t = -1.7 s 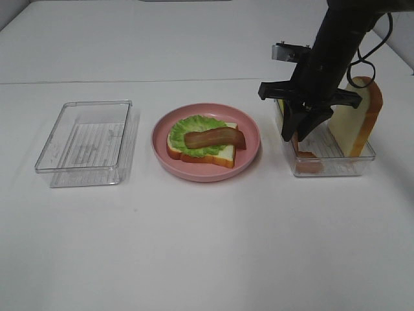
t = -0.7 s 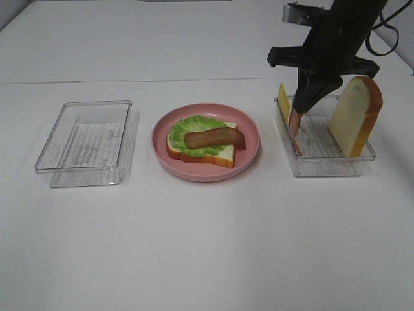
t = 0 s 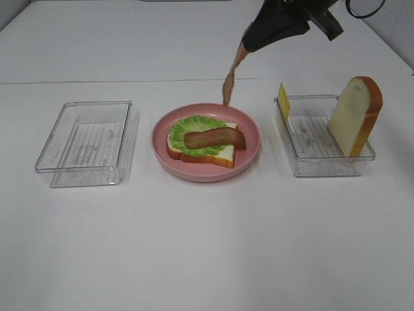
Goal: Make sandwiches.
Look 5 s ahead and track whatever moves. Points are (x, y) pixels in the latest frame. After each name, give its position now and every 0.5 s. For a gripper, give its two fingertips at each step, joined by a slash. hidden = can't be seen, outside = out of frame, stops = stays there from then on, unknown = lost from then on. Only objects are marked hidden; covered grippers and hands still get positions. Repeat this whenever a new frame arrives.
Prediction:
bacon strip: (234, 71) (190, 89) (164, 109) (175, 121) (192, 126) (200, 136) stops
black gripper: (244, 45)/(248, 51) (191, 63)/(194, 69) (162, 84)/(165, 90) (183, 105)/(186, 110) (204, 114)/(216, 118) (204, 111)/(235, 116) (219, 87)/(258, 89) (263, 60)/(306, 52) (261, 82)/(301, 79) (264, 96)/(300, 95) (269, 100)/(298, 98)

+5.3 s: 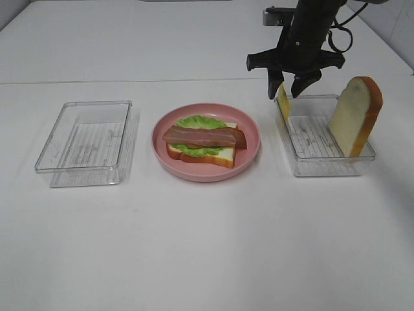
yellow cheese slice: (284, 104) (285, 105) (285, 103) (273, 73) (230, 75) (188, 100) (187, 111) (195, 120) (204, 130) stops
black gripper: (271, 99)/(294, 97) (279, 106)/(288, 104) (283, 102)/(286, 101) (273, 70)/(276, 69) (228, 70)/(232, 71) (186, 95)/(190, 96) (187, 105)/(191, 107) (202, 115)/(206, 116) (196, 119)/(230, 124) (219, 101)/(261, 100) (279, 69)/(325, 61)

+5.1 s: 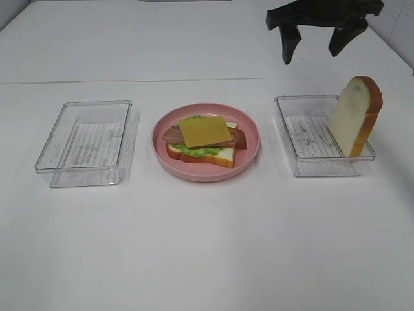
white bread slice: (356, 116) (356, 116) (356, 116) (356, 116) (354, 116) (343, 101) (305, 60) (213, 67) (191, 96) (194, 109) (198, 119)
black gripper: (287, 64)/(334, 56) (331, 57)/(380, 56) (349, 67)/(397, 73) (343, 94)/(387, 97) (357, 101)/(375, 96) (349, 84)/(366, 80) (316, 41)/(335, 40) (226, 47)/(245, 50) (204, 79)/(221, 85) (206, 93)/(223, 99) (204, 102)/(230, 116)

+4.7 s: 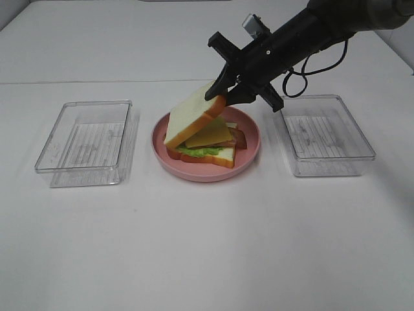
white bread slice: (195, 115) (202, 122) (204, 126) (206, 130) stops
black gripper: (206, 99)/(224, 106) (202, 105)/(235, 125) (232, 96)/(273, 110) (272, 83)/(318, 86) (328, 43)/(386, 42) outside outside outside outside outside outside

